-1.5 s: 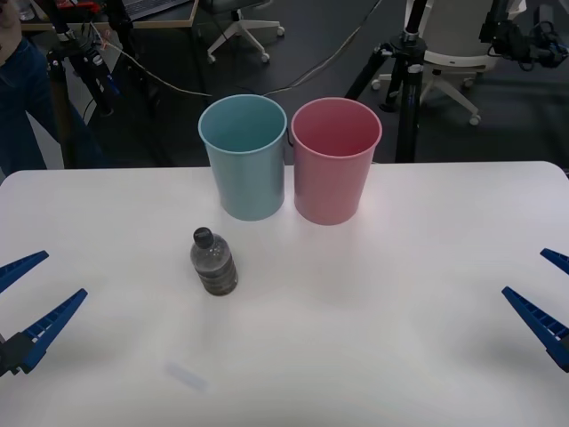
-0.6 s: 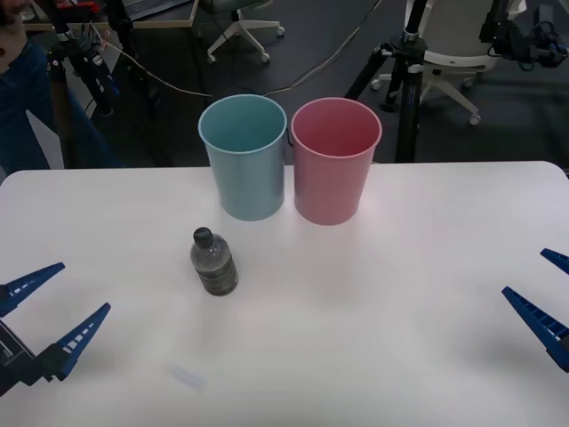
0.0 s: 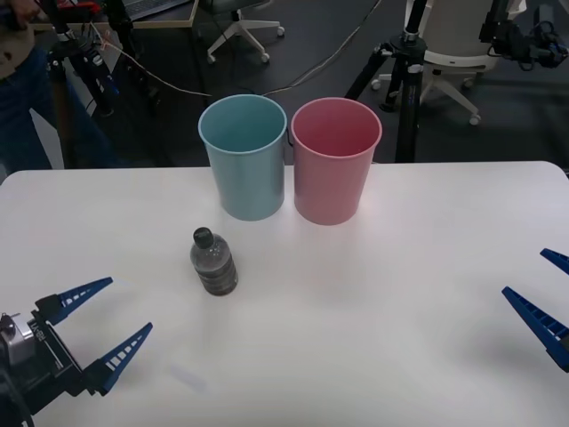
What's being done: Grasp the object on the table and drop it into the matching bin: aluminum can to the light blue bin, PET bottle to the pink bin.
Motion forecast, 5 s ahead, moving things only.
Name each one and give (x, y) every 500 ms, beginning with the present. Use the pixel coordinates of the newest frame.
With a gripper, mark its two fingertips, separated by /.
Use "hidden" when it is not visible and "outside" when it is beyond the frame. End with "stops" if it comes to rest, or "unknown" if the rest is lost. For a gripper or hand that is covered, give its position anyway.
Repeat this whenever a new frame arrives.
clear PET bottle with black cap: (213, 263) (213, 263) (213, 263) (213, 263) (213, 263) (213, 263) (213, 263) (212, 262) (207, 260) (199, 266) (188, 273)
robot's left gripper: (148, 324)/(111, 282) (163, 322)/(128, 283) (189, 315)/(154, 276) (204, 305)/(170, 267) (212, 288)/(178, 253) (225, 276)/(191, 243) (235, 269)/(201, 236) (240, 264)/(206, 232) (232, 254)/(216, 239) (225, 253)/(216, 245) (210, 268)/(200, 260)

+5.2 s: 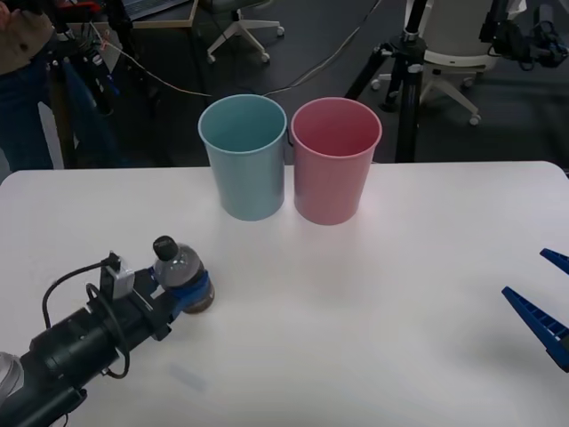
clear PET bottle with black cap: (183, 277) (169, 257) (168, 226) (172, 194) (213, 147) (253, 101) (292, 64) (318, 52) (334, 56) (343, 61) hidden
robot's left gripper: (204, 268)/(194, 259) (191, 250)/(180, 240) (181, 229)/(169, 219) (198, 190)/(185, 178) (234, 141)/(222, 129) (282, 101)/(271, 89) (320, 61)/(308, 52) (344, 46)/(331, 39) (356, 56)/(343, 49) (366, 61)/(354, 54) (371, 63)/(352, 53)

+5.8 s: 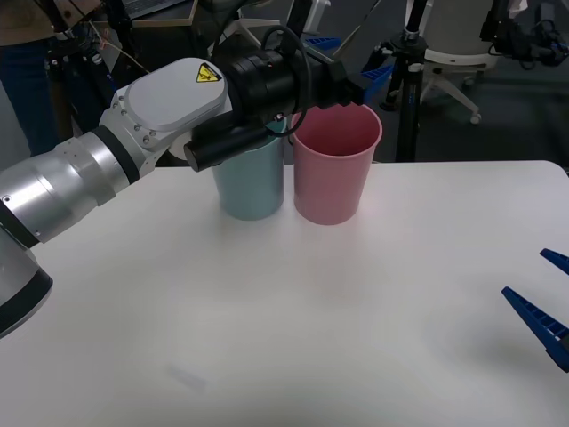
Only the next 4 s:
robot's left gripper: (390, 67)/(343, 42) (383, 65)/(337, 37) (361, 55)/(316, 24) (321, 67)/(278, 31) (258, 78)/(217, 40) (175, 113)/(137, 73) (128, 152)/(86, 117) (96, 191)/(51, 160) (90, 248)/(46, 217)

